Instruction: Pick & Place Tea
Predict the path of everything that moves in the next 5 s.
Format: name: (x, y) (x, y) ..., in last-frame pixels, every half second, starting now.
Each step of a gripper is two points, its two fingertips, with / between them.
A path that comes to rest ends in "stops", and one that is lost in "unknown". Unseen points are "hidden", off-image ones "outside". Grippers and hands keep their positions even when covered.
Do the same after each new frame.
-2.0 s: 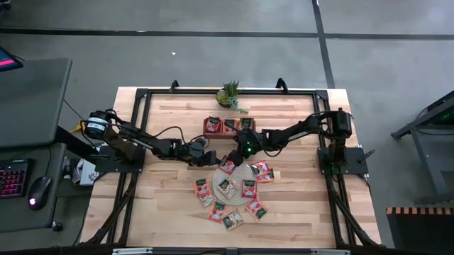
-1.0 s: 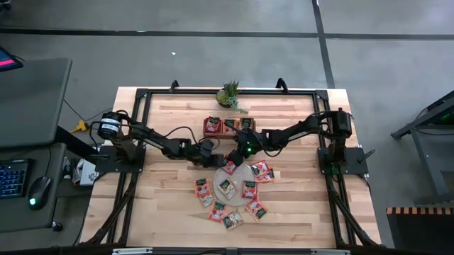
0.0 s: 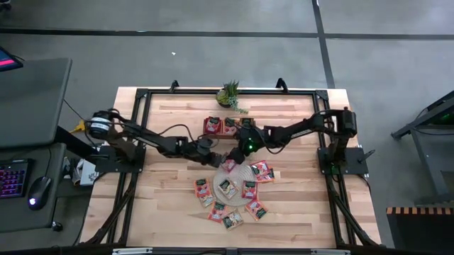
red tea packet: (228, 164) (220, 157) (213, 147) (207, 134) (206, 125) (211, 123) stops
robot's left gripper: (221, 161)/(221, 161) (215, 155)/(215, 155) (204, 151)/(204, 151) (202, 133)/(202, 133) (202, 122)/(202, 122) (206, 121)/(206, 121) (209, 122)/(209, 122) (208, 125)/(208, 125) (206, 120)/(206, 120) stops
robot's right gripper: (227, 158)/(230, 154) (226, 157)/(229, 153) (226, 157)/(229, 154) (230, 152)/(231, 147) (246, 136)/(247, 127) (248, 133)/(250, 124) stops

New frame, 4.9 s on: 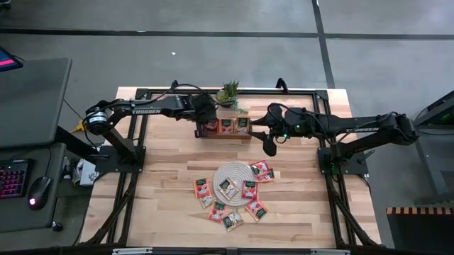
robot's left gripper: (209, 119)/(209, 119) (207, 121)/(207, 121) (207, 118)/(208, 123) (208, 107)/(209, 108) (212, 104)/(212, 104) (215, 112)/(215, 112) (214, 111)/(214, 111) (213, 112)/(213, 112) stops

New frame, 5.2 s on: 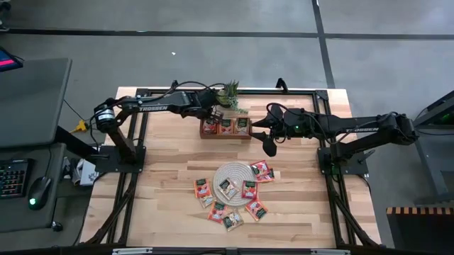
red tea packet: (210, 126) (210, 125) (210, 125) (210, 125) (210, 125) (209, 125) (209, 125) (209, 125) (209, 122) (211, 115) (211, 114)
robot's left gripper: (209, 112)/(209, 112) (209, 122)/(209, 122) (204, 123)/(204, 123) (207, 125)/(207, 125) (204, 121)/(204, 121) (206, 118)/(206, 118) (210, 118)/(210, 118) (211, 134)/(211, 134) (210, 134)/(210, 134) (210, 123)/(210, 123) (212, 115)/(212, 115)

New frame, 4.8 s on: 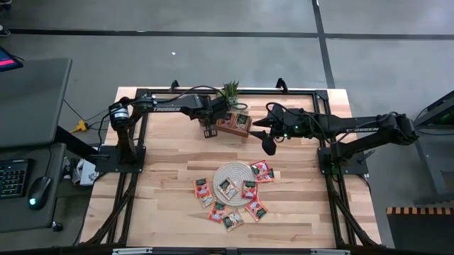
robot's left gripper: (212, 119)/(212, 119) (208, 108)/(208, 108) (204, 101)/(204, 101) (203, 101)/(203, 101) (196, 121)/(196, 121) (196, 158)/(196, 158) (194, 180)/(194, 180) (194, 190)/(194, 190) (195, 191)/(195, 191) (202, 191)/(202, 191) (204, 194)/(204, 194)
robot's right gripper: (250, 132)/(252, 124) (250, 132)/(253, 124) (252, 135)/(255, 127) (254, 143)/(256, 136) (258, 151)/(259, 144) (257, 154)/(258, 145) (256, 155)/(257, 147) (241, 166)/(243, 158) (230, 174)/(231, 167) stops

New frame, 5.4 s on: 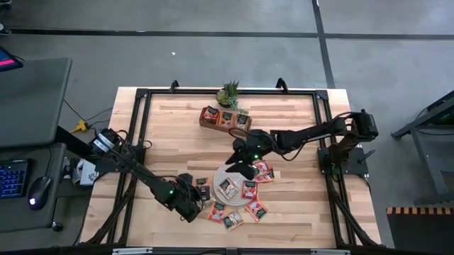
orange tea packet: (201, 186) (201, 186) (201, 186) (202, 186) (202, 186) (202, 185) (202, 185) (203, 185) (203, 184) (206, 179) (210, 172)
robot's left gripper: (200, 193)/(200, 193) (196, 192)/(196, 192) (196, 191)/(196, 191) (197, 191)/(197, 191) (197, 191)/(197, 191) (198, 190)/(198, 190) (198, 190)/(198, 190) (198, 190)/(198, 190) (197, 189)/(199, 190) (197, 186)/(203, 190) (187, 167)/(193, 170)
robot's right gripper: (226, 172)/(225, 165) (218, 176)/(220, 171) (213, 178)/(215, 173) (212, 178)/(215, 171) (209, 184)/(211, 176) (210, 191)/(212, 183) (209, 185)/(211, 180) (208, 180)/(208, 180) (207, 179)/(207, 179) (207, 178)/(207, 178) (214, 167)/(214, 167)

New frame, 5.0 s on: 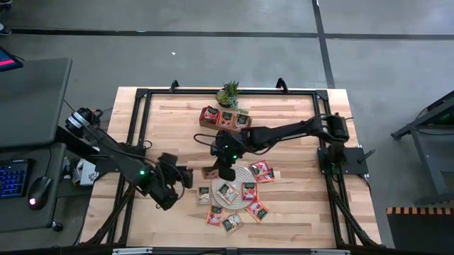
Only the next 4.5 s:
orange tea packet: (210, 172) (214, 133) (221, 115) (225, 113) (227, 113) (226, 116) stops
robot's left gripper: (187, 167)/(193, 170) (175, 150)/(181, 153) (165, 133)/(171, 138) (162, 126)/(167, 132) (167, 131)/(171, 137) (173, 141)/(176, 148) (173, 142)/(175, 149) (173, 142)/(175, 149) (173, 142)/(175, 149) (173, 146)/(175, 152)
robot's right gripper: (214, 167)/(214, 167) (220, 131)/(220, 131) (226, 111)/(226, 111) (233, 103)/(233, 103) (232, 108)/(232, 108) (231, 110)/(231, 110) (231, 114)/(231, 114) (231, 116)/(231, 116) (230, 118)/(232, 115) (230, 114)/(232, 110)

